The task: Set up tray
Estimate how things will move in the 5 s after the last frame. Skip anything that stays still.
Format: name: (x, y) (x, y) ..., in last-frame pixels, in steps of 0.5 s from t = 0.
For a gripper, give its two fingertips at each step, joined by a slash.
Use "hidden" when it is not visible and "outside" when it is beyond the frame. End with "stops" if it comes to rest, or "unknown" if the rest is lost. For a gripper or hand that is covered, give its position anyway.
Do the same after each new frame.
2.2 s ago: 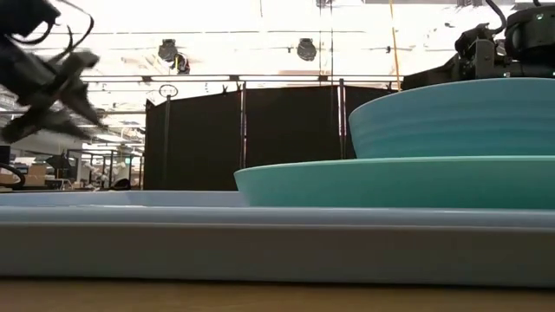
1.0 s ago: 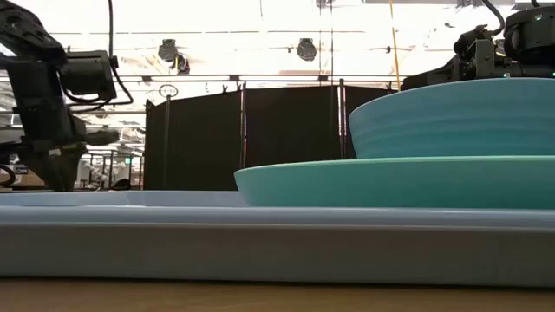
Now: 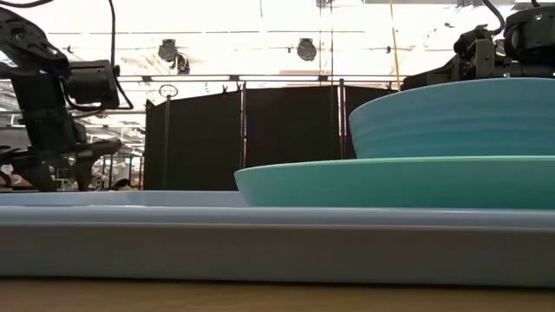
yellow cloth napkin: hidden hidden hidden hidden (149, 189) (165, 180) (174, 165) (149, 161) (97, 182) (80, 195) (97, 200)
robot's left gripper: (58, 203)/(85, 199) (81, 203)/(105, 197) (123, 198)/(136, 190) (124, 199)/(131, 195) (129, 196)/(129, 196) (168, 153)/(168, 153) (157, 140)/(157, 140) (124, 104)/(124, 104) (49, 151)/(49, 151) outside outside/(1, 176)

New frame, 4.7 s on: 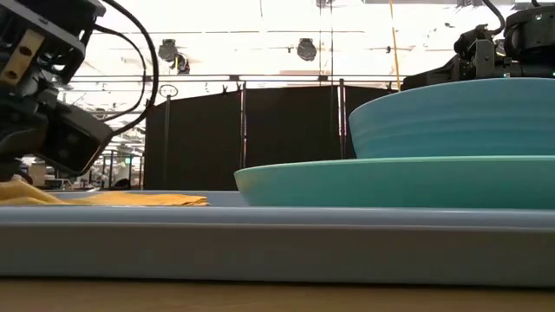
yellow cloth napkin: (87, 198) (104, 200) (147, 202) stops
light blue tray: (277, 232) (288, 232) (293, 232) stops
green plate: (416, 184) (425, 184) stops
blue bowl: (465, 127) (472, 127) stops
robot's left gripper: outside (11, 183)/(19, 161) (86, 131)/(89, 114) (33, 132)/(34, 131) outside outside outside outside outside outside outside

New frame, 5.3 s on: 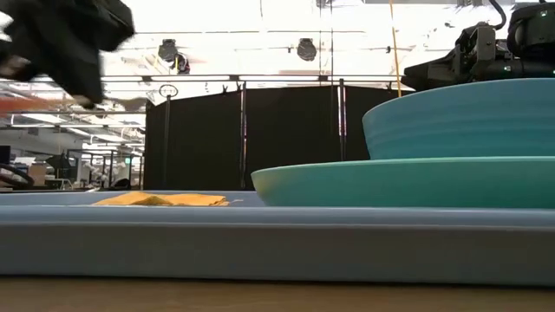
orange-handled fork: (56, 103) (79, 144) (102, 185) (82, 186) (74, 189) (84, 197) (102, 202) stops
robot's left gripper: (95, 110)/(97, 109) (164, 127)/(165, 126) (140, 180)/(142, 179) (118, 182)/(120, 182) (108, 187)/(111, 185) (99, 187)/(107, 184) (127, 167)/(155, 150) (56, 121)/(76, 113) outside outside outside

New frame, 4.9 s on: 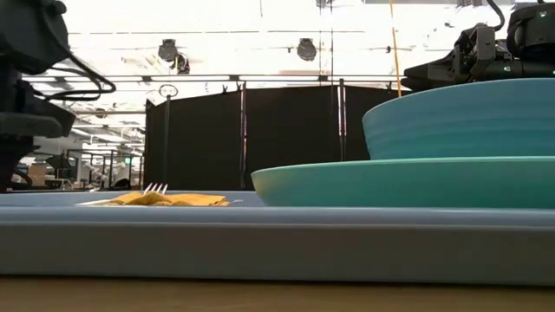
orange-handled spoon: hidden hidden hidden (64, 158) (145, 83) (130, 125) (116, 167) (110, 195) (112, 197) (124, 201) (132, 204)
robot's left gripper: outside outside/(5, 208) outside (73, 161)/(74, 160) (178, 93)/(179, 92) (195, 130)/(197, 128) (165, 175)/(167, 174) (142, 194)/(145, 192) (142, 197)/(148, 194) (138, 200)/(152, 191) (163, 135)/(185, 116)

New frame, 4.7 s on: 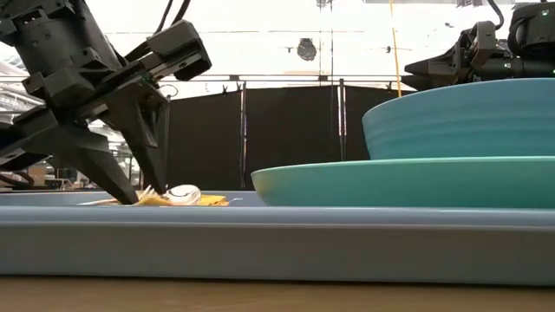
yellow-handled knife: hidden hidden hidden hidden hidden hidden hidden (113, 179) (175, 99) (233, 131) (184, 161)
robot's left gripper: (139, 202)/(161, 188) (105, 123)/(124, 112) (49, 134)/(57, 138) (58, 173)/(62, 174) (58, 188)/(62, 188) (55, 199)/(62, 200) (47, 210)/(54, 210) (99, 182)/(104, 181) (180, 108)/(186, 99) (238, 133)/(248, 121) (198, 164)/(211, 151)

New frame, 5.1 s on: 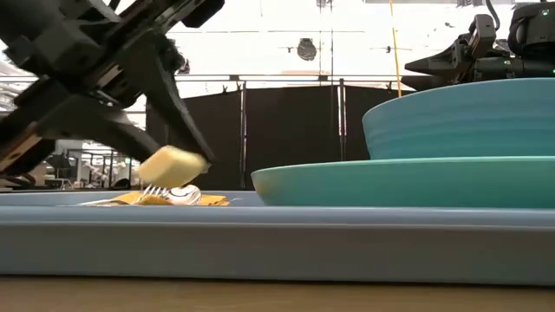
yellow-handled knife: (174, 167) (165, 177) (155, 186) (143, 191) (149, 190) (158, 197) (165, 197) (165, 198) (159, 198) (163, 200) (173, 200)
robot's left gripper: (186, 173)/(199, 161) (180, 186)/(195, 174) (177, 189)/(192, 177) (156, 198)/(171, 186) (161, 196)/(176, 185) (166, 203)/(180, 193) (171, 209)/(205, 184) (156, 218)/(192, 193) (143, 226)/(181, 203) (159, 220)/(169, 214) (188, 204)/(198, 197)

